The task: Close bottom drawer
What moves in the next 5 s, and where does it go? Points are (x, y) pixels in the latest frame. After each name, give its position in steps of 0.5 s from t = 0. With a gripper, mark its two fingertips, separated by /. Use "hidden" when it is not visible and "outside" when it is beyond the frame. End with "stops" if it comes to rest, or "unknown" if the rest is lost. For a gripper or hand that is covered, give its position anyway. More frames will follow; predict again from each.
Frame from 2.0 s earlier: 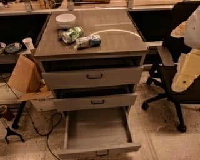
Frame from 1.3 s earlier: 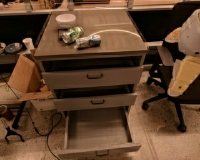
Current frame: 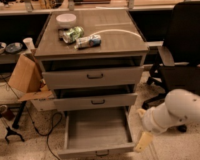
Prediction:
robot gripper with yellow fingers: (138, 111)/(136, 151) (136, 121)/(130, 156) (139, 126)/(131, 158) (144, 130)/(135, 158) (150, 133)/(140, 158) (147, 138)/(141, 159) (141, 144)/(143, 159) (140, 150)/(142, 159) (139, 157)/(141, 159) (138, 156)/(139, 159) (137, 154)/(138, 157)

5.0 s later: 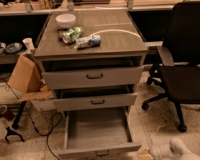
grey drawer with black handle: (99, 131) (99, 131) (98, 130) (98, 128) (98, 125) (98, 120) (97, 113) stops
robot gripper with yellow fingers: (137, 154)/(138, 157) (136, 151)/(137, 153) (134, 148)/(135, 151) (131, 146)/(133, 151) (128, 142)/(132, 152) (128, 135)/(136, 153) (125, 127)/(134, 147) (122, 127)/(127, 140) (121, 130)/(123, 133) (122, 130)/(124, 132) (123, 128)/(125, 130)

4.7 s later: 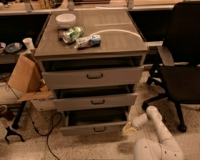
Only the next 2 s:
grey drawer with black handle: (97, 112) (97, 112) (97, 111) (97, 108) (96, 103)
robot gripper with yellow fingers: (123, 129)/(124, 132) (124, 127)/(125, 130) (122, 126)/(123, 128) (121, 123)/(122, 129) (121, 116)/(122, 132)

